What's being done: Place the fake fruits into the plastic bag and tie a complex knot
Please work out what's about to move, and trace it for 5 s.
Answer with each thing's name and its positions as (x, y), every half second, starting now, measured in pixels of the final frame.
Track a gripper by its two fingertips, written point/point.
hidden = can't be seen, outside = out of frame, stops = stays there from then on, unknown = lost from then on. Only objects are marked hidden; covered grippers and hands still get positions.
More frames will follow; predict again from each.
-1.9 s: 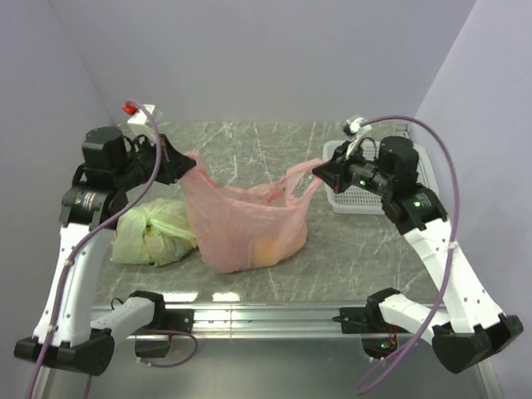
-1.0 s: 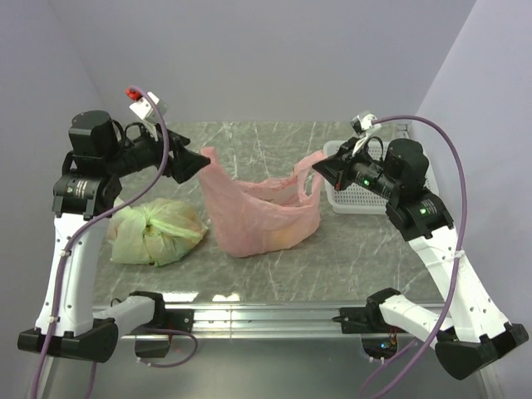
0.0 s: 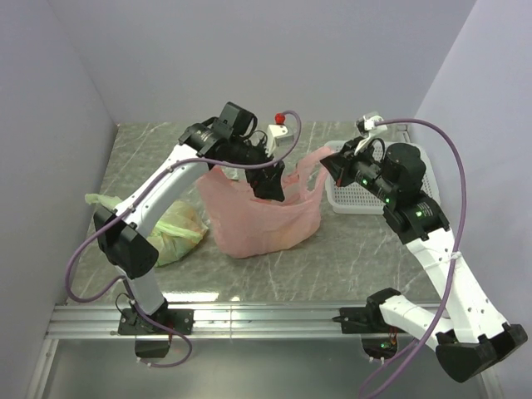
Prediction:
robot's left gripper: (277, 177)/(285, 199) (276, 178)/(285, 201) (272, 155)/(281, 180) (279, 181)/(283, 199) (281, 198)/(284, 215) (277, 205)/(277, 205) (272, 212)/(272, 212) (273, 211)/(273, 211) (274, 210)/(274, 210) (274, 211)/(274, 211) (278, 214)/(278, 214)
robot's right gripper: (321, 157)/(321, 157) (321, 156)/(321, 156) (322, 157)/(322, 157) (323, 154)/(323, 154) (323, 144)/(323, 144) (309, 155)/(326, 147) (313, 206)/(326, 181) (288, 210)/(291, 183) (283, 191)/(283, 191) (297, 199)/(298, 198) (293, 212)/(299, 200)

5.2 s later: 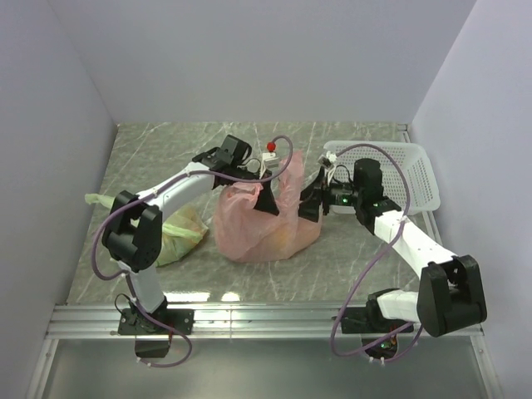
robot's left gripper: (279, 213)/(279, 213) (279, 210)/(279, 211) (279, 209)/(279, 210) (279, 211)/(278, 212) (276, 210)/(276, 211) (271, 208)/(271, 211) (265, 217)/(265, 217) (263, 222)/(263, 224) (259, 195)/(261, 205) (200, 163)/(211, 181) (224, 192)/(236, 211)
robot's right gripper: (289, 211)/(295, 197) (301, 220)/(303, 195) (289, 213)/(294, 190) (282, 204)/(286, 184) (271, 201)/(271, 198) (280, 197)/(280, 197) (275, 205)/(275, 205) (276, 212)/(276, 212) (278, 211)/(278, 211) (281, 209)/(281, 209) (278, 212)/(278, 212)

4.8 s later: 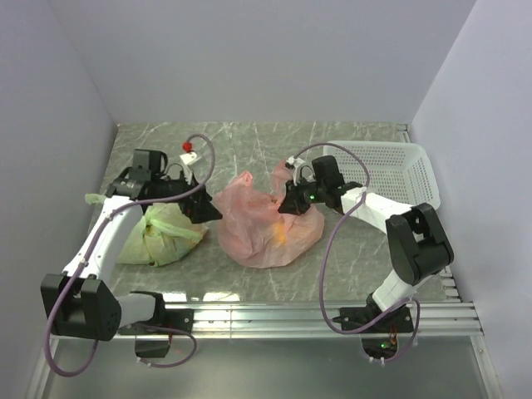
pink plastic bag with fruit: (268, 222) (269, 224) (269, 224) (269, 223) (268, 222) (266, 221) (266, 220) (261, 214) (260, 214) (262, 220) (262, 218)
robot's left gripper: (211, 199)/(222, 215) (231, 186)/(244, 204) (242, 189)/(252, 205) (237, 184)/(252, 198) (249, 197)/(256, 203) (228, 180)/(238, 191) (233, 177)/(243, 193) (248, 197)/(248, 197) (231, 185)/(231, 185) (253, 201)/(253, 201) (254, 200)/(254, 200)
robot's right gripper: (279, 210)/(279, 210) (278, 213)/(278, 213) (277, 212)/(277, 212) (279, 212)/(279, 212) (278, 211)/(278, 211) (279, 212)/(279, 212) (278, 212)/(278, 212) (278, 213)/(278, 213) (271, 209)/(271, 209) (274, 218)/(277, 213) (288, 202)/(294, 191)

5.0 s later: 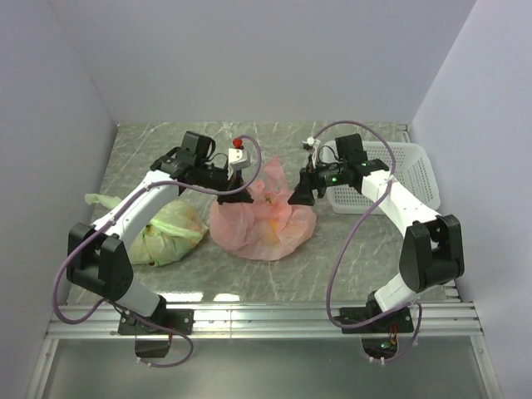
robot's left gripper: (254, 200)/(254, 200) (259, 195)/(259, 195) (264, 199)/(264, 199) (264, 200)/(264, 200) (267, 187)/(267, 198) (241, 175)/(247, 196) (235, 189)/(240, 207) (227, 190)/(231, 210) (225, 196)/(226, 205) (257, 192)/(257, 192) (266, 194)/(266, 194)
robot's right gripper: (288, 202)/(294, 191) (272, 196)/(272, 196) (277, 198)/(284, 187) (276, 202)/(281, 192) (269, 199)/(269, 199) (270, 202)/(270, 202) (270, 204)/(270, 204) (271, 205)/(271, 205) (271, 205)/(271, 205) (268, 207)/(268, 204) (267, 212)/(268, 199)

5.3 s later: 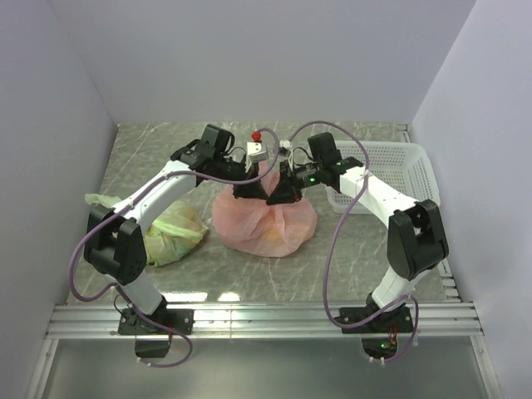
pink plastic bag with fruit: (264, 216) (264, 217) (264, 217) (264, 214) (263, 214) (266, 217) (272, 219) (275, 217) stops
robot's left gripper: (267, 196)/(267, 197) (232, 154)/(239, 170) (254, 159)/(262, 170) (250, 165)/(250, 165) (253, 208)/(253, 208) (271, 217)/(271, 217) (256, 198)/(256, 198) (248, 206)/(248, 206) (262, 214)/(262, 214) (265, 210)/(265, 210) (269, 216)/(269, 216)
robot's right gripper: (266, 203)/(266, 202) (269, 208)/(269, 208) (268, 210)/(268, 210) (269, 203)/(269, 203) (265, 196)/(265, 196) (269, 200)/(269, 200) (262, 212)/(262, 212) (262, 198)/(262, 198) (262, 202)/(262, 202) (280, 190)/(287, 192) (295, 194)/(307, 195)

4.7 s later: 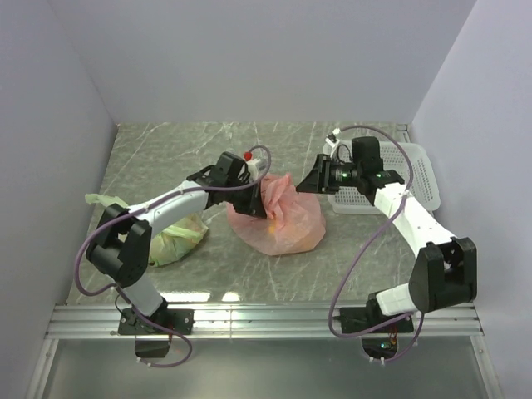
pink plastic bag with fruit: (277, 217) (274, 217) (267, 219) (267, 219) (267, 219) (265, 226) (265, 233) (266, 232) (269, 232) stops
robot's left gripper: (266, 216)/(266, 216) (267, 209)/(267, 209) (261, 203)/(261, 203) (258, 210)/(258, 210) (258, 211)/(258, 211) (264, 215)/(264, 215) (276, 212)/(276, 212) (282, 208)/(282, 208) (280, 211)/(280, 211) (280, 214)/(280, 214) (284, 219)/(284, 219)
robot's right gripper: (295, 189)/(302, 189) (291, 213)/(301, 214) (271, 236)/(278, 241) (283, 191)/(285, 190) (282, 200)/(284, 200) (265, 217)/(276, 217) (259, 213)/(267, 216) (257, 209)/(261, 211) (266, 212)/(272, 210) (281, 217)/(288, 216) (276, 217)/(282, 218)

